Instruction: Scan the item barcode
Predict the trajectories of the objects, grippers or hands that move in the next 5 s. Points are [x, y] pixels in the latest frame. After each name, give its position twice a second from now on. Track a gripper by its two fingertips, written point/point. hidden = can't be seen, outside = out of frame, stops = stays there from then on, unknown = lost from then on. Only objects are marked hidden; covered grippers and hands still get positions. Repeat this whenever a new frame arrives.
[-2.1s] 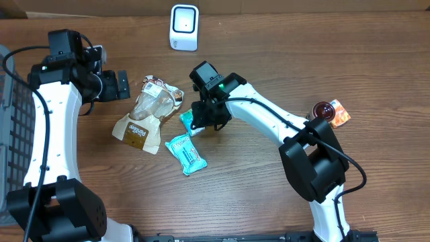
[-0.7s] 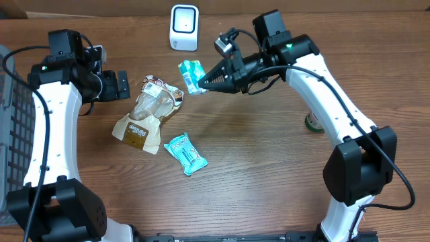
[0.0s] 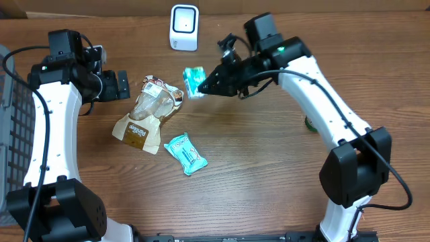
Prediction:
small teal tissue pack: [195, 82] [197, 2] [189, 9] [183, 15] hidden [216, 30] [267, 101] [301, 105] stops
robot's right gripper: [203, 93]/[203, 93] [207, 8]/[207, 8] [193, 8]/[194, 7] [191, 21]/[191, 21] [198, 23]/[198, 23] [234, 53]/[234, 52] [273, 106]/[273, 106] [297, 105]/[310, 110] [254, 105]/[273, 108] [177, 152]/[193, 144] [173, 176]/[187, 167]

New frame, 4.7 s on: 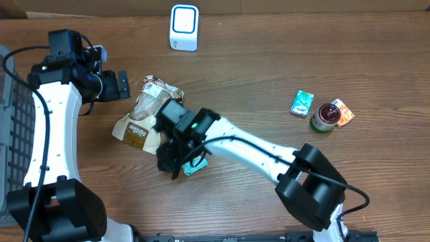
teal wipes packet: [185, 154] [186, 155] [193, 156] [190, 159] [188, 157] hidden [259, 111] [247, 124] [238, 134] stops
robot's right gripper: [163, 169]/[177, 160] [185, 170]/[201, 164] [207, 140]/[224, 140] [199, 156]/[209, 157] [204, 155]/[204, 155] [246, 114]/[246, 114] [268, 107]/[268, 107] [238, 132]/[246, 124] [220, 124]/[234, 118] [242, 135]/[242, 135] [233, 135]/[238, 135]

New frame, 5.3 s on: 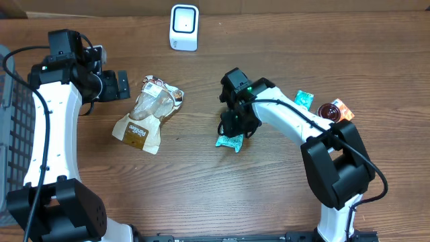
teal wipes packet: [232, 132] [232, 132] [239, 117] [243, 107] [242, 106] [242, 105] [243, 110] [241, 110] [247, 116] [218, 81] hidden
robot's right gripper: [227, 135]/[237, 131] [194, 144]/[208, 141] [235, 146]/[251, 145] [258, 125]/[274, 127] [257, 98]/[271, 103] [251, 109]/[259, 113] [252, 113]/[252, 113] [250, 107]/[250, 107] [261, 122]/[261, 122] [234, 82]/[234, 82] [222, 3]/[222, 3]

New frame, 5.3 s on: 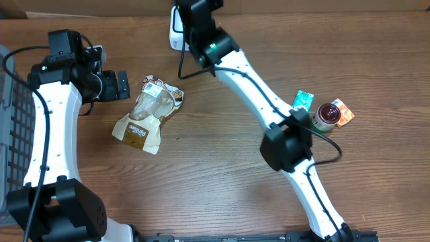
teal wipes packet: hidden hidden [188, 3] [189, 4] [188, 3] [259, 8] [282, 73] [292, 90] [296, 97] stops
robot's right gripper: outside outside outside outside outside [259, 16]/[259, 16] [291, 71]/[292, 71] [304, 95]/[313, 98] [274, 68]/[287, 72] [178, 112]/[197, 114] [147, 118]/[164, 121]

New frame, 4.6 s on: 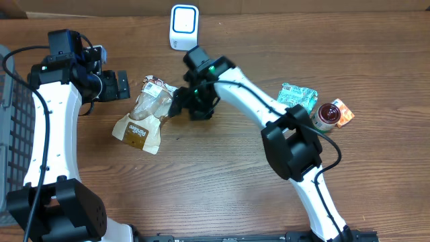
beige and brown bag with clear window: [148, 114] [144, 115] [175, 109] [196, 105] [194, 108] [196, 92] [207, 62] [219, 54] [222, 40] [218, 17] [213, 8]
robot's right gripper: [170, 116]/[189, 119] [147, 123]/[160, 125] [184, 117]/[188, 117] [196, 105]/[212, 106] [196, 111]/[200, 112] [202, 107]/[206, 108] [216, 66]/[220, 64] [225, 72]/[229, 71] [229, 60]/[233, 59] [218, 4]/[223, 2] [211, 4]/[213, 1]

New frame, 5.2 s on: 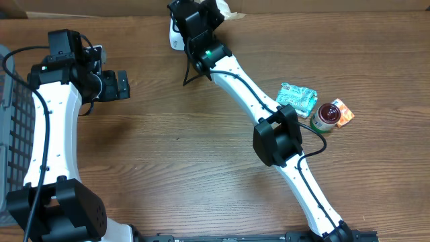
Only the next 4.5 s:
beige and brown bag with clear window: [212, 7] [207, 13] [204, 15] [204, 14] [203, 12] [196, 13] [201, 16] [201, 16] [202, 20] [202, 26]
robot's right gripper: [210, 7]/[212, 4] [210, 20]/[211, 17] [209, 20]/[210, 17] [210, 7]/[211, 4] [213, 10]/[213, 7] [203, 15]/[203, 12] [207, 20]/[207, 17] [207, 20]/[207, 17] [208, 30]/[208, 28] [207, 32]/[207, 30]

